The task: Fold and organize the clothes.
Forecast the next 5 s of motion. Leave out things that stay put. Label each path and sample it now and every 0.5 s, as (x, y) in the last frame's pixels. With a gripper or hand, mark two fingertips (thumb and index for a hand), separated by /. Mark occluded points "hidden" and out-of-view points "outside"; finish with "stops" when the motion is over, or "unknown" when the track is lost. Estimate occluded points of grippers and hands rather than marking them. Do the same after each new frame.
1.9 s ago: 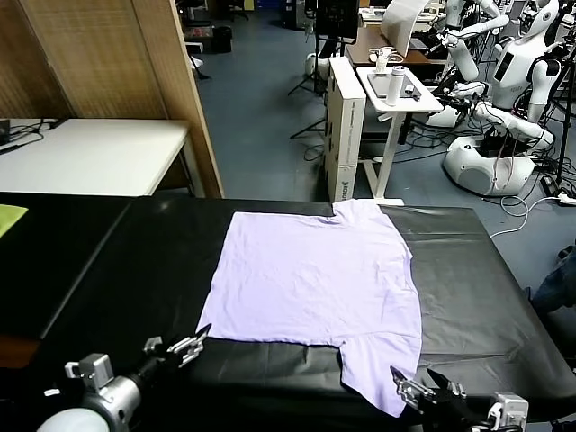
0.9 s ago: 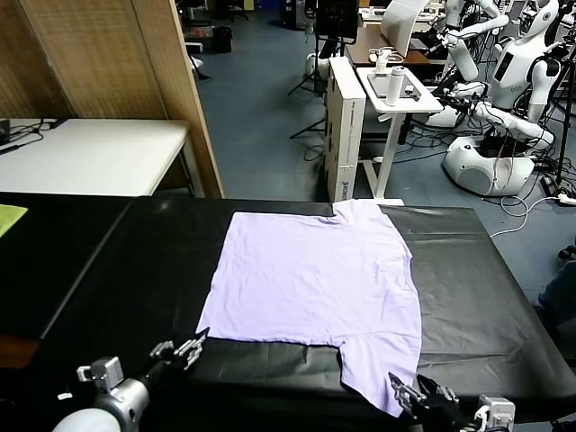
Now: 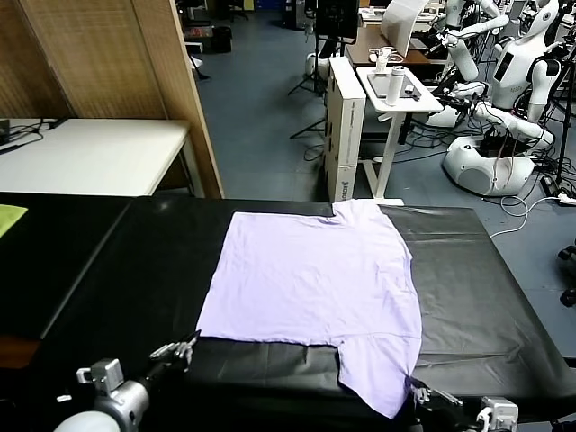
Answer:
lavender T-shirt: (322, 290) (320, 297) (318, 296) (316, 281) (315, 272) (315, 271) (315, 271) (315, 271) (315, 271) (314, 273) (312, 278)
robot's left gripper: (198, 332)/(203, 332) (190, 350)/(195, 349) (200, 303)/(205, 302) (207, 288)/(212, 288) (210, 280)/(215, 280) (207, 280)/(211, 280) (195, 279)/(216, 278) (190, 299)/(222, 298) (194, 307)/(226, 307) (206, 311)/(216, 310) (199, 317)/(202, 317)
robot's right gripper: (417, 387)/(413, 386) (416, 343)/(413, 343) (418, 295)/(414, 294) (405, 276)/(402, 276) (402, 274)/(399, 274) (401, 274)/(398, 274) (422, 281)/(392, 280) (438, 317)/(403, 317) (426, 321)/(406, 321) (418, 321)/(415, 321) (420, 336)/(417, 336)

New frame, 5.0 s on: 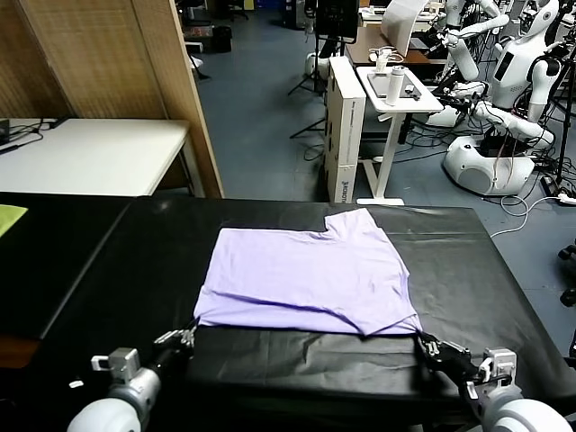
lavender T-shirt: (312, 278) (306, 293) (300, 298) stops
robot's left gripper: (199, 317)/(202, 317) (187, 341)/(191, 341) (160, 343)/(193, 342) (146, 299)/(181, 297) (176, 257)/(205, 252) (193, 245)/(220, 241) (197, 246)/(224, 243) (199, 251)/(224, 248) (207, 247)/(222, 246) (212, 246)/(217, 246) (211, 244)/(216, 243)
robot's right gripper: (420, 336)/(417, 336) (416, 349)/(410, 350) (433, 332)/(395, 340) (428, 259)/(395, 263) (394, 224)/(365, 229) (386, 225)/(358, 230) (381, 228)/(355, 232) (374, 229)/(359, 232) (370, 230)/(362, 232) (367, 229)/(365, 230) (370, 221)/(368, 221)

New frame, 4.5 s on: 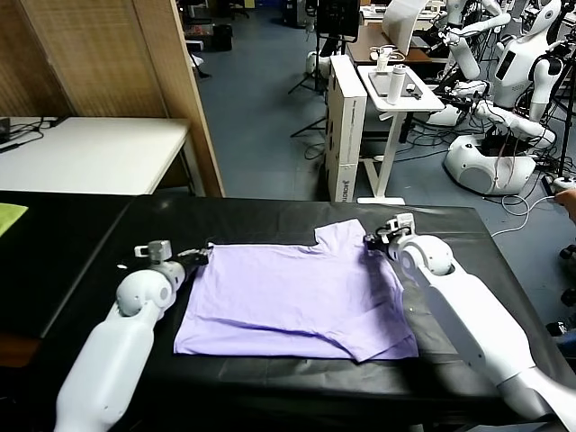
lavender T-shirt: (300, 298) (299, 297) (298, 297) (295, 303) (297, 312) (298, 319) stops
human hand: (555, 196)/(558, 203) outside outside (563, 179)/(551, 188) outside outside (550, 193)/(544, 200) (543, 199)/(536, 206) (547, 202)/(539, 211) stops
robot's left gripper: (212, 246)/(217, 246) (211, 244)/(216, 243) (206, 244)/(211, 244) (194, 250)/(200, 250) (198, 271)/(204, 272) (190, 289)/(196, 289) (187, 298)/(193, 297) (181, 306)/(192, 306) (159, 303)/(193, 300) (169, 287)/(200, 284) (171, 294)/(202, 290)
robot's right gripper: (367, 229)/(365, 230) (370, 221)/(368, 221) (376, 224)/(374, 224) (388, 243)/(385, 243) (392, 282)/(389, 283) (397, 296)/(394, 297) (396, 302)/(393, 303) (408, 297)/(389, 302) (417, 267)/(385, 273) (395, 254)/(366, 257) (388, 260)/(361, 262)

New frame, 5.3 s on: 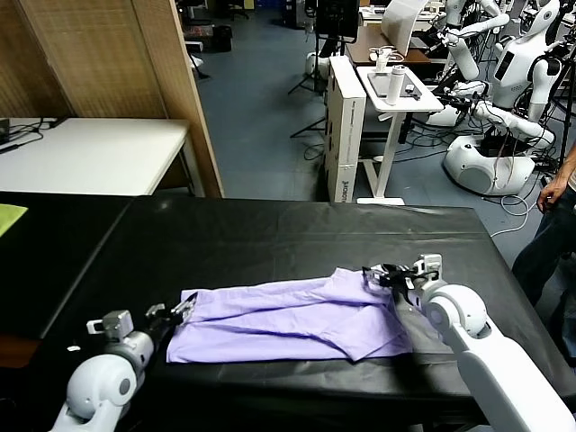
lavender T-shirt: (295, 320) (294, 318) (289, 311) (289, 311) (289, 311) (289, 311) (289, 311) (284, 311) (263, 309) (228, 302) (235, 301)
robot's left gripper: (178, 295)/(202, 291) (191, 289)/(194, 289) (192, 273)/(195, 273) (161, 288)/(192, 286) (169, 303)/(195, 295) (176, 304)/(200, 295) (181, 304)/(204, 295) (192, 300)/(198, 298) (165, 289)/(168, 289) (118, 264)/(122, 265) (196, 273)/(200, 273)
robot's right gripper: (382, 262)/(366, 263) (380, 262)/(378, 262) (384, 263)/(373, 263) (405, 261)/(375, 262) (414, 266)/(383, 268) (414, 268)/(383, 270) (414, 269)/(383, 270) (413, 270)/(382, 270) (415, 270)/(384, 270) (413, 273)/(383, 273) (421, 275)/(390, 276)

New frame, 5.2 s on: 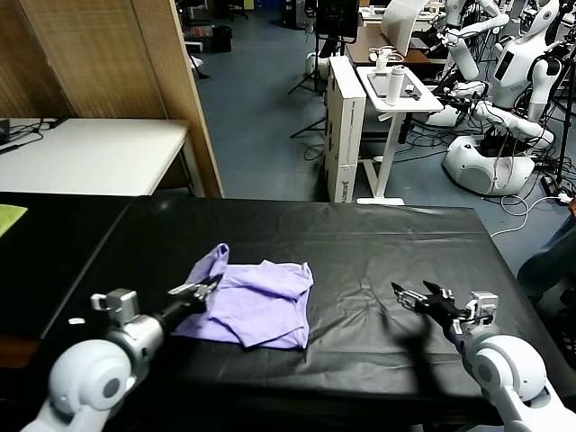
lavender T-shirt: (246, 301) (253, 303) (256, 304) stops
human hand: outside outside outside outside outside (573, 209)/(572, 216) (574, 209)/(572, 217) (571, 205)/(568, 212) (570, 195)/(564, 201) (573, 191)/(571, 197) outside
robot's left gripper: (219, 274)/(222, 274) (263, 273)/(267, 274) (281, 281)/(284, 281) (286, 280)/(290, 281) (292, 284)/(296, 284) (276, 279)/(306, 280) (232, 273)/(264, 274) (224, 281)/(257, 282) (223, 286)/(256, 288) (208, 274)/(238, 273) (204, 286)/(230, 279)
robot's right gripper: (425, 279)/(392, 279) (434, 286)/(401, 286) (431, 286)/(398, 286) (428, 286)/(395, 286) (427, 286)/(395, 287) (398, 291)/(367, 296) (333, 297)/(302, 311) (309, 299)/(279, 316) (334, 303)/(302, 319) (366, 291)/(332, 301) (385, 289)/(349, 297)

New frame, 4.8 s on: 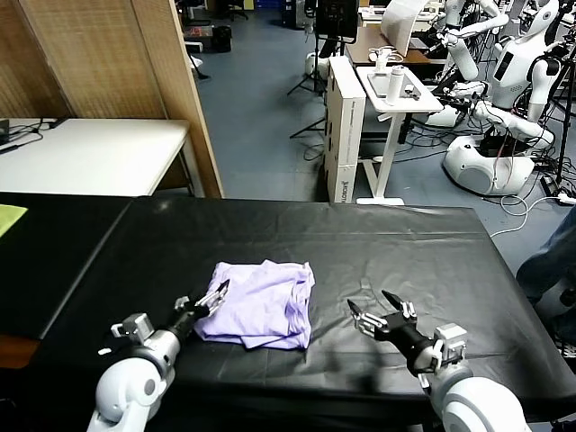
lavender T-shirt: (258, 305) (258, 305) (259, 305) (232, 302) (210, 299) (203, 295) (203, 294) (219, 301) (225, 303) (253, 300) (294, 294)
robot's left gripper: (205, 283)/(233, 278) (206, 290)/(230, 281) (209, 293)/(229, 283) (209, 284)/(212, 283) (124, 261)/(128, 261) (119, 250)/(124, 251) (242, 273)/(246, 274) (238, 275)/(270, 278) (203, 271)/(239, 273) (191, 270)/(227, 271) (185, 271)/(221, 271)
robot's right gripper: (382, 288)/(347, 296) (385, 289)/(350, 297) (385, 290)/(350, 297) (385, 289)/(350, 296) (377, 286)/(343, 292) (374, 287)/(340, 294) (378, 288)/(345, 294) (336, 296)/(306, 299) (291, 296)/(262, 299) (295, 292)/(292, 292) (359, 280)/(343, 283)

